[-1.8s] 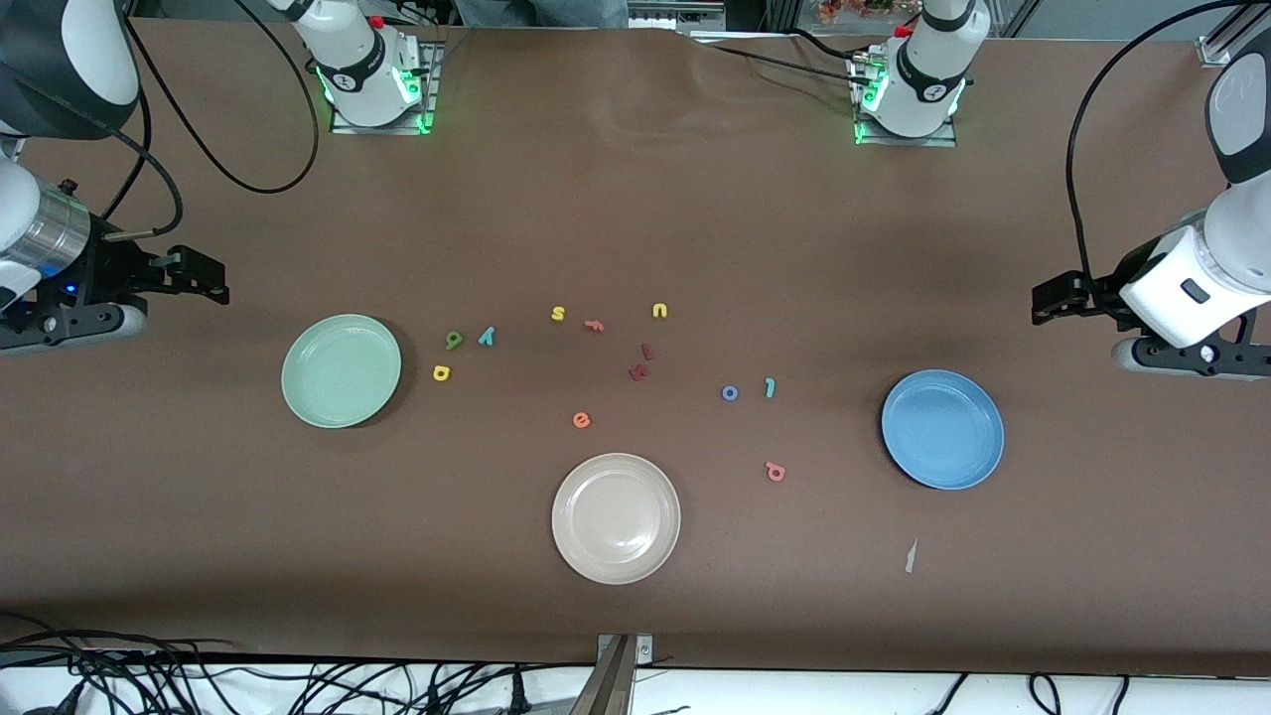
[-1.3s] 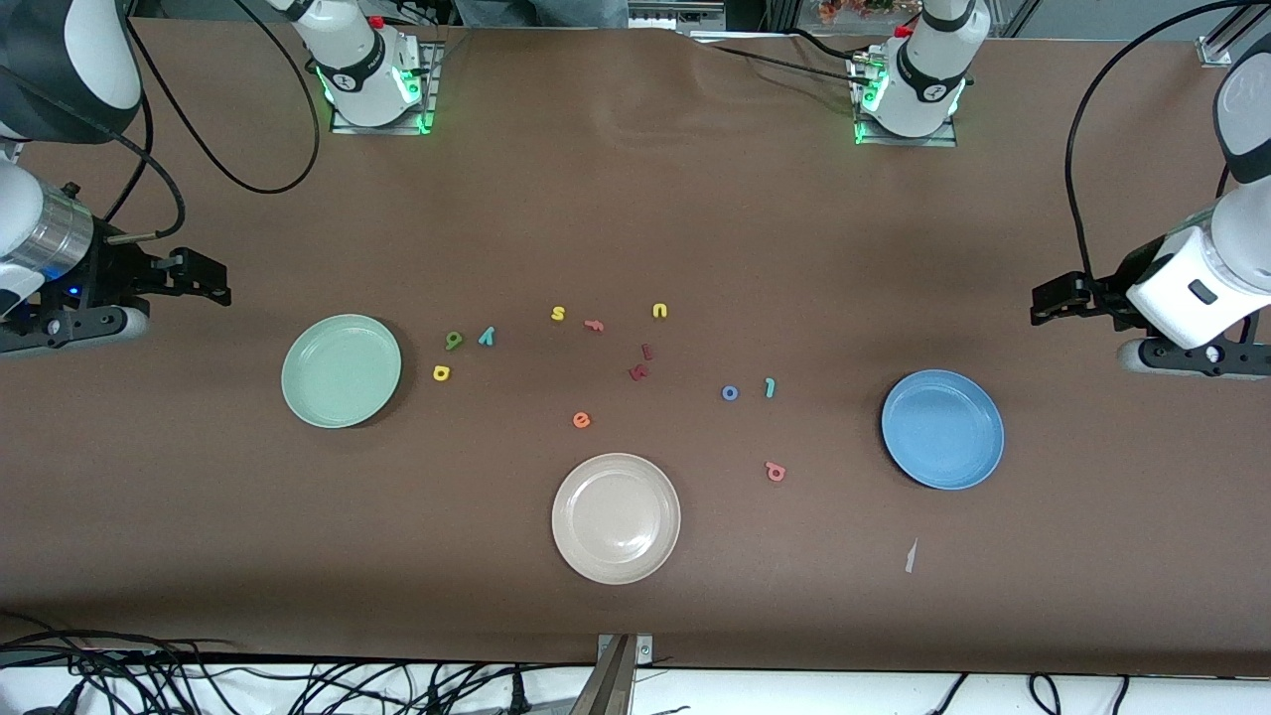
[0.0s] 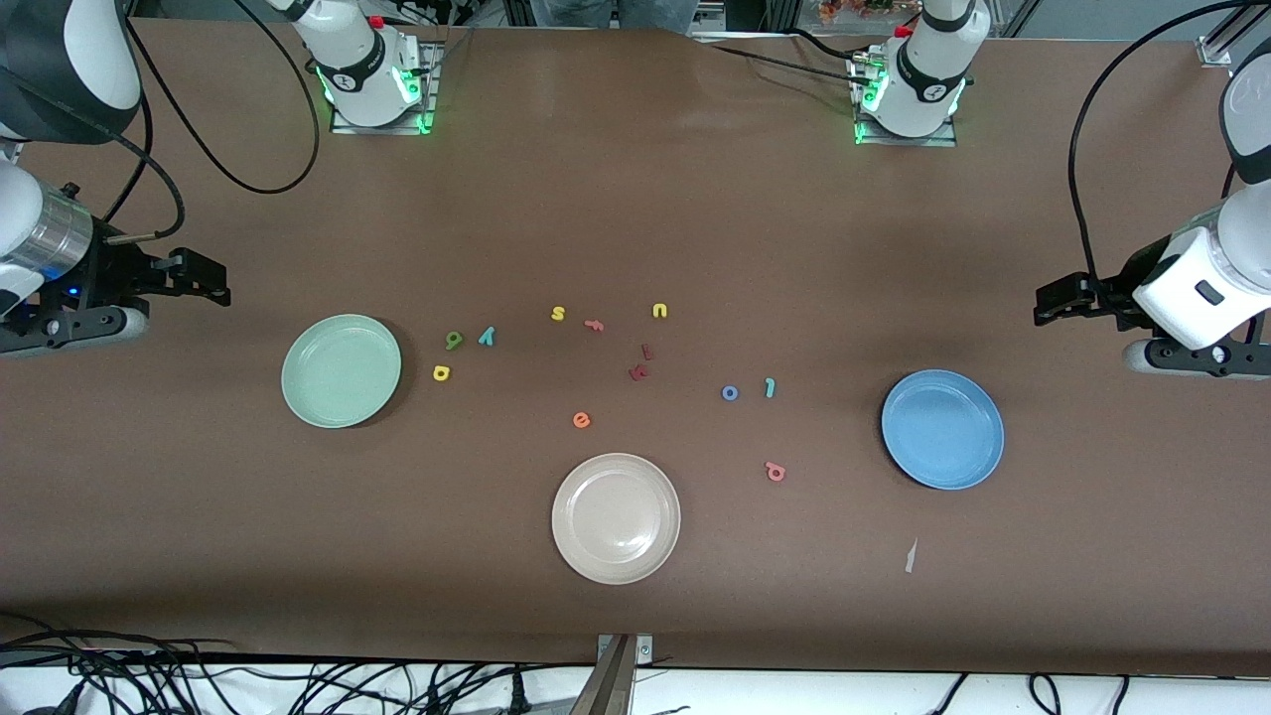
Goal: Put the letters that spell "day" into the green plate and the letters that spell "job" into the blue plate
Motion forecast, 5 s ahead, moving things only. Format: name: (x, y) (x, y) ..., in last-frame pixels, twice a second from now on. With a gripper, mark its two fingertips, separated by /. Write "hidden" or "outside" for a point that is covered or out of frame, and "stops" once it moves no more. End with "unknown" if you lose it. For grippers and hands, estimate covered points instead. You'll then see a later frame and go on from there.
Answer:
robot's left gripper: (1035, 319)/(1110, 324) (1034, 319)/(1110, 324) (1034, 319)/(1110, 324) (1034, 319)/(1110, 324) (1034, 319)/(1110, 324) (1034, 319)/(1110, 324) (1034, 319)/(1109, 324) (1033, 320)/(1109, 324) (1025, 323)/(1099, 328) (921, 356)/(986, 357) (785, 388)/(843, 377)
robot's right gripper: (152, 311)/(225, 299) (151, 311)/(225, 300) (151, 312)/(225, 300) (152, 312)/(226, 300) (152, 312)/(226, 300) (152, 312)/(226, 300) (154, 312)/(227, 301) (197, 332)/(267, 324) (288, 371)/(351, 369) (364, 382)/(417, 386) (408, 365)/(457, 369)

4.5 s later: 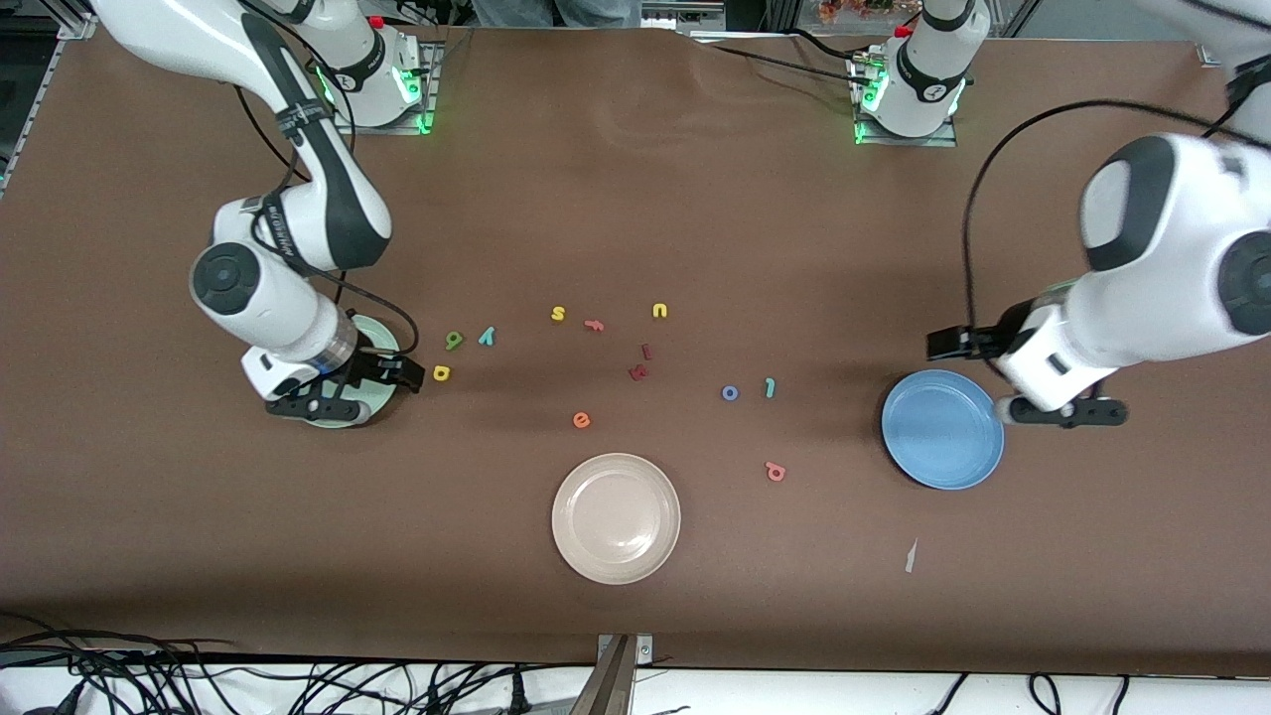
yellow letter d: (441, 371) (441, 371) (441, 371) (441, 371) (441, 371) (440, 372) (438, 376) (413, 378) (363, 375) (353, 379) (353, 379)
robot's left gripper: (931, 353)/(996, 355) (792, 386)/(850, 376) (729, 398)/(781, 386) (710, 394)/(760, 382) (706, 390)/(749, 379) (713, 389)/(741, 382) (719, 388)/(733, 385) (735, 398)/(750, 395) (828, 412)/(844, 414) (896, 408)/(912, 413) (909, 413)/(928, 422)
robot's right gripper: (359, 384)/(413, 388) (406, 366)/(455, 370) (423, 364)/(469, 367) (429, 364)/(467, 366) (429, 366)/(460, 368) (431, 369)/(453, 370) (434, 371)/(448, 371) (413, 375)/(428, 374) (340, 369)/(368, 367) (340, 360)/(388, 360) (412, 338)/(454, 350)

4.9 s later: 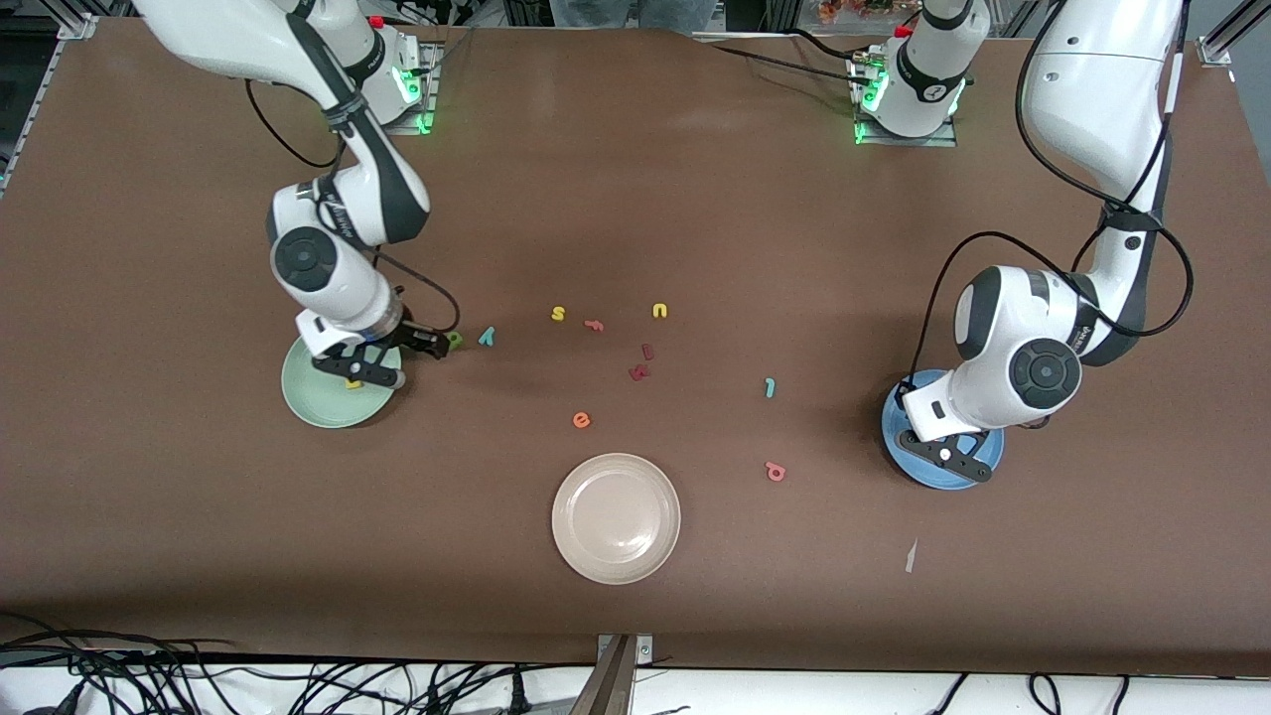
green letter a: (453, 340) (453, 340) (453, 340) (453, 340) (453, 340) (451, 343) (395, 352) (375, 354) stops
robot's left gripper: (909, 413)/(925, 420) (888, 410)/(931, 428) (799, 393)/(852, 403) (758, 392)/(808, 399) (747, 380)/(792, 385) (761, 382)/(775, 384) (769, 386)/(777, 387) (857, 410)/(866, 413) (931, 420)/(940, 426) (882, 417)/(924, 433) (801, 435)/(854, 438)
robot's right gripper: (394, 344)/(437, 354) (422, 334)/(460, 347) (434, 326)/(467, 340) (441, 330)/(467, 341) (447, 333)/(463, 340) (448, 335)/(461, 341) (391, 346)/(407, 349) (362, 348)/(388, 351) (375, 344)/(406, 349) (456, 333)/(484, 342) (473, 335)/(500, 343)

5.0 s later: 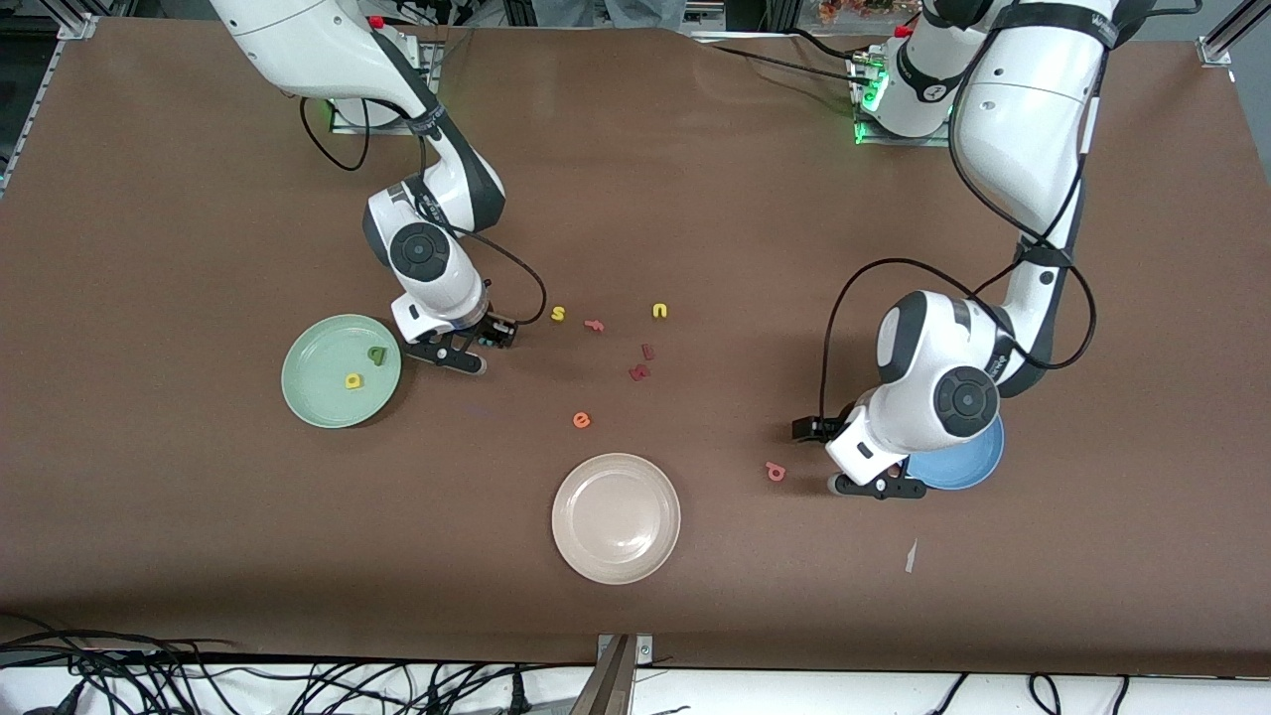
teal letter y: (487, 336) (487, 336) (487, 336) (487, 339) (469, 345) (413, 356) (351, 369) (340, 377) stops
robot's left gripper: (800, 435)/(853, 438) (791, 460)/(842, 451) (820, 475)/(871, 463) (823, 468)/(875, 457) (829, 478)/(871, 444) (797, 475)/(830, 434) (761, 477)/(791, 436) (763, 483)/(790, 443) (765, 482)/(784, 453) (768, 475)/(777, 463) (773, 470)/(783, 458)
robot's right gripper: (473, 335)/(500, 343) (480, 334)/(502, 340) (482, 335)/(501, 341) (487, 337)/(498, 340) (479, 340)/(488, 342) (413, 350)/(423, 351) (333, 361)/(346, 360) (315, 363)/(355, 361) (271, 363)/(333, 361) (209, 335)/(282, 325) (160, 287)/(239, 274)

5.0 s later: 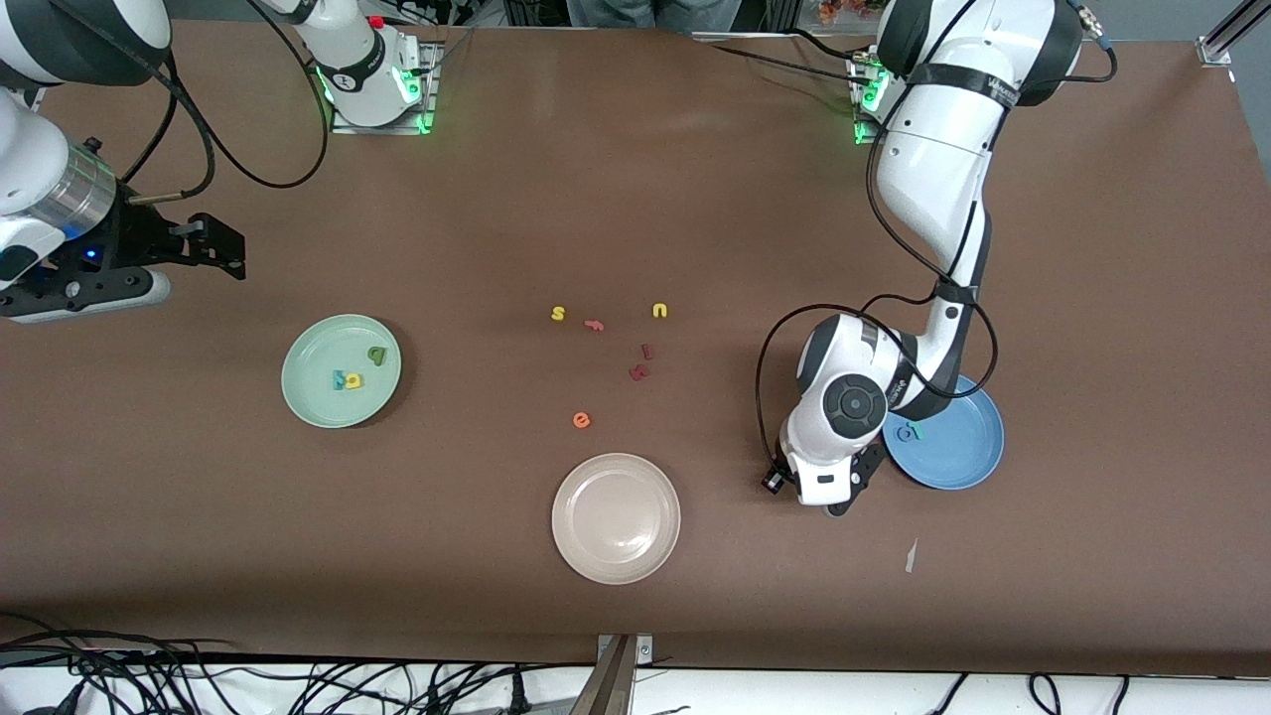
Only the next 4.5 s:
robot's left gripper: (774, 470)/(783, 457) (822, 445)/(835, 435) (870, 420)/(884, 411) (915, 398)/(930, 392) (915, 403)/(960, 385) (935, 400)/(988, 381) (993, 370)/(1057, 360) (1046, 285)/(1119, 281) (1069, 269)/(1147, 267) (1069, 284)/(1145, 281)

